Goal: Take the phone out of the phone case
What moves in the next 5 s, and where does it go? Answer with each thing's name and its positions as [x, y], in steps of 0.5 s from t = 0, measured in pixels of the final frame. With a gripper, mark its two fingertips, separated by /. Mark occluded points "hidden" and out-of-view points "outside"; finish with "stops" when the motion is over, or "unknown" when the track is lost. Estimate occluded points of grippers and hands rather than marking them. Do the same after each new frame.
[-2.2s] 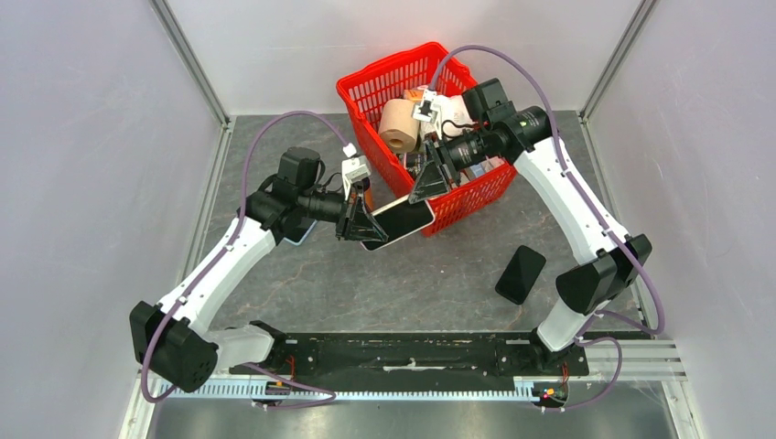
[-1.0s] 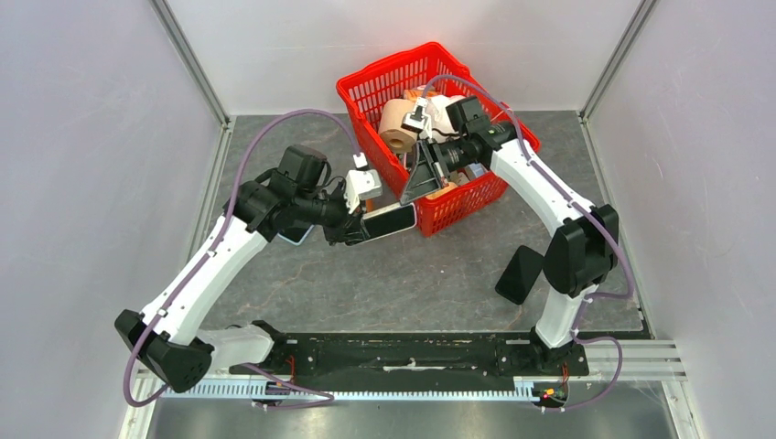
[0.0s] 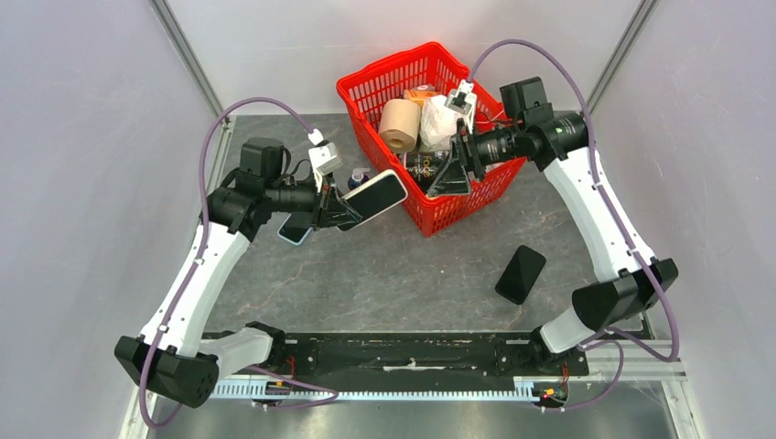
dark blue phone: [370, 200] [378, 199] [385, 205] [390, 219] [389, 222] [390, 224] [386, 227] [380, 226] [376, 221] [387, 222] [387, 218]
cream phone case: [370, 200] [378, 199] [385, 205] [390, 219] [389, 222] [390, 224] [386, 227] [380, 226] [376, 221] [387, 222] [387, 218]
robot's left gripper: [361, 214]/[361, 216] [374, 214]/[374, 216] [378, 222]/[381, 235] [383, 244]/[383, 246] [378, 246]/[379, 248] [380, 247]/[380, 249] [377, 251]/[378, 254] [364, 246]/[365, 248] [355, 238]/[357, 241] [362, 233]/[363, 237] [364, 227]/[365, 231]
robot's right gripper: [428, 192]/[434, 176] [397, 201]/[399, 186] [397, 205]/[398, 203] [403, 216]/[403, 214] [400, 205]/[404, 194] [394, 204]/[395, 199] [392, 207]/[392, 207] [385, 205]/[385, 205] stops

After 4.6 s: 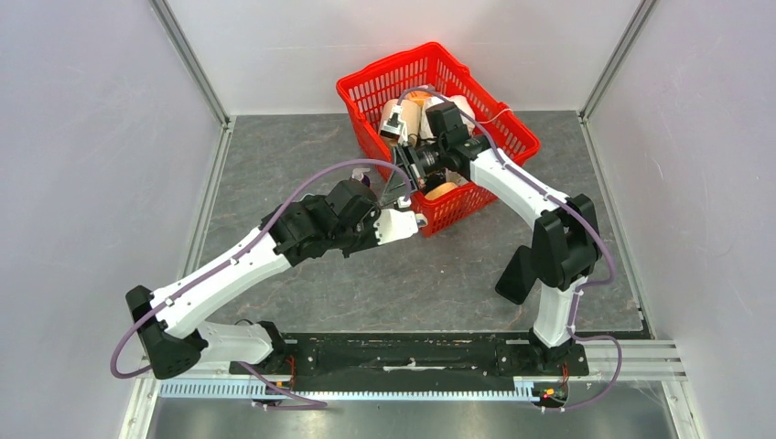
dark blue phone: [392, 223] [386, 216] [362, 205] [368, 208] [373, 209] [376, 221] [377, 238] [376, 250] [372, 258] stops
cream phone case: [392, 223] [386, 216] [362, 204] [368, 208] [373, 209] [376, 221] [377, 237] [376, 249] [372, 257] stops
robot's left gripper: [366, 231]/[367, 235] [361, 227]/[362, 230] [346, 223]/[347, 226] [357, 232]/[358, 235] [363, 233]/[364, 236] [368, 244]/[368, 246] [364, 264]/[364, 267] [364, 269]/[363, 272] [361, 277]/[359, 280] [360, 277]/[358, 280] [360, 270]/[359, 273]
robot's right gripper: [379, 205]/[379, 205] [384, 203]/[389, 200] [415, 200]/[424, 175] [410, 216]/[415, 187] [401, 214]/[401, 199] [403, 217]/[403, 217] [408, 254]/[407, 253] [406, 263]/[404, 260] [399, 274]/[398, 271] stops

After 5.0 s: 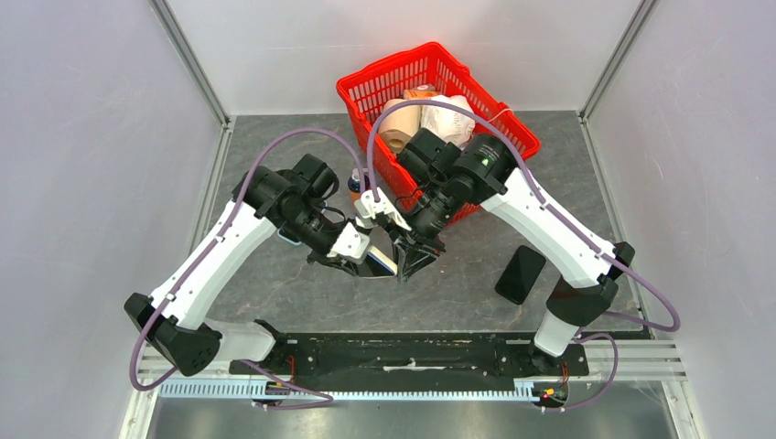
dark blue phone: [370, 258] [376, 244] [376, 240] [372, 247] [370, 247] [369, 246] [369, 245] [370, 247] [370, 249] stops
cream phone case: [370, 257] [376, 243] [376, 239] [372, 246] [370, 246] [369, 245] [369, 244] [370, 245] stops
robot's left gripper: [360, 270]/[359, 273] [368, 257]/[367, 260] [368, 261]/[367, 264] [362, 268]/[361, 271] [360, 267]/[359, 270] stops
robot's right gripper: [396, 278]/[395, 275] [406, 273]/[399, 252] [402, 253]/[402, 249] [398, 264]/[396, 260] [396, 266]/[393, 260] [395, 266]/[391, 260] [395, 266]/[391, 260] [395, 268]/[390, 262] stops

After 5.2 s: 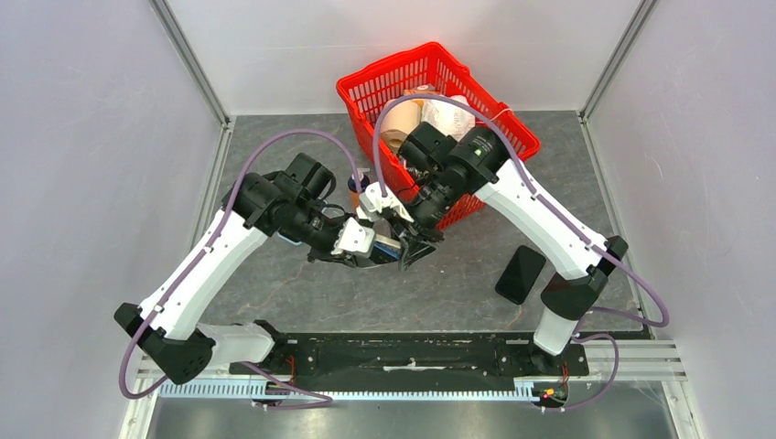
dark blue phone: [372, 251] [378, 264] [378, 242] [379, 229] [382, 224] [383, 224] [383, 224] [383, 222] [384, 234] [387, 246] [392, 250]
cream phone case: [372, 249] [378, 261] [378, 239] [379, 227] [382, 223] [383, 223] [383, 223] [383, 221] [384, 233] [387, 246] [392, 250]
robot's left gripper: [359, 263]/[357, 267] [362, 269]/[361, 273] [362, 248]/[361, 252] [371, 240]/[371, 243] [373, 245]/[373, 248] [374, 245]/[374, 249] [374, 249]/[375, 252] [378, 252]/[379, 254] [382, 252]/[383, 255] [374, 217]/[378, 232] [378, 197]/[384, 208]
robot's right gripper: [397, 265]/[392, 258] [398, 229]/[398, 229] [418, 224]/[421, 210] [426, 221]/[425, 204] [415, 224]/[412, 209] [414, 224]/[411, 209] [409, 218]/[408, 205] [397, 220]/[398, 211] [398, 216]/[398, 216] [403, 233]/[403, 233] [406, 239]/[406, 238]

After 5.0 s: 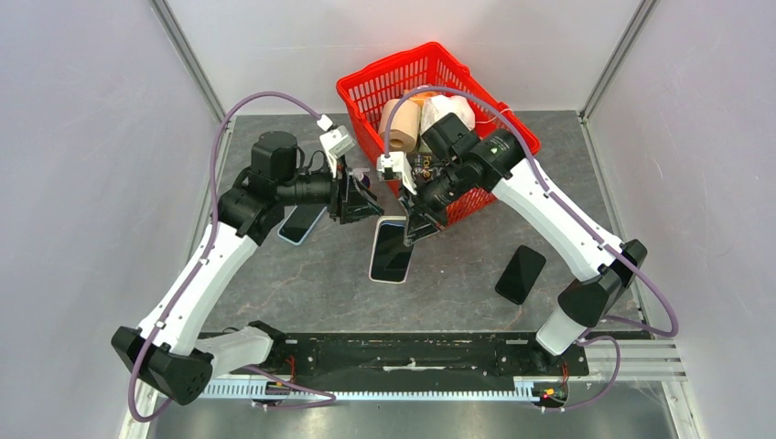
dark blue phone: [392, 250] [393, 251] [393, 251] [392, 252] [392, 249] [400, 241] [411, 230] stops
cream phone case: [392, 250] [393, 250] [393, 250] [392, 250] [392, 246] [374, 244] [344, 245] [319, 258] [311, 266] [302, 275] [300, 277]
robot's left gripper: [377, 198]/[384, 209] [381, 201]/[387, 210] [383, 204]/[389, 214] [385, 209]/[391, 219] [394, 227]/[394, 228] [371, 203]/[372, 204] [344, 225]/[345, 226] [316, 248]/[317, 249] [309, 250]/[309, 251] [308, 261]/[309, 262] [302, 261]/[309, 265]
robot's right gripper: [405, 239]/[405, 238] [406, 238]/[406, 237] [406, 239]/[406, 239] [406, 240]/[406, 240] [405, 236]/[405, 236] [411, 226]/[411, 226] [429, 217]/[429, 217] stops

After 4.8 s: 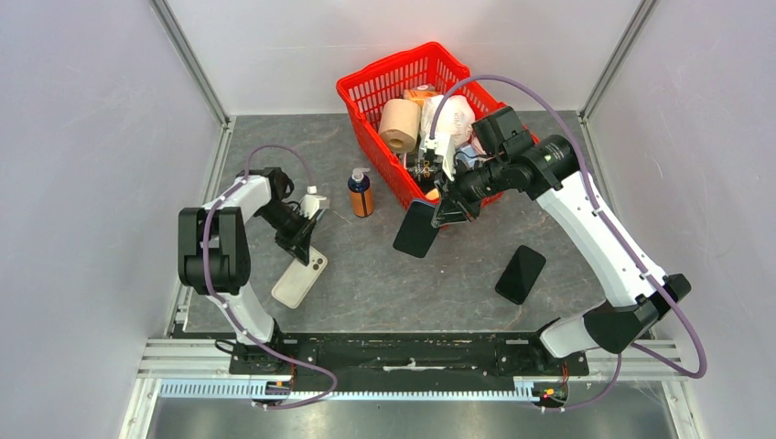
dark blue phone: [417, 229] [417, 229] [404, 233] [391, 236] [388, 242] [365, 266] [346, 280] [344, 281] [348, 281] [351, 281] [354, 281]
robot's left gripper: [306, 262]/[307, 263] [297, 252]/[310, 259] [339, 202]/[352, 227] [381, 211]/[389, 234] [392, 232]/[392, 232] [363, 261]/[363, 261] [348, 275]/[348, 275] [348, 274]/[348, 274] [353, 268]/[354, 268] [344, 266]/[353, 269] [330, 259]/[339, 267]
robot's right gripper: [434, 219]/[434, 219] [434, 219]/[434, 218] [420, 223]/[421, 222] [408, 224]/[408, 223] [408, 227]/[408, 221] [414, 235]/[418, 210] [416, 235]/[421, 210] stops

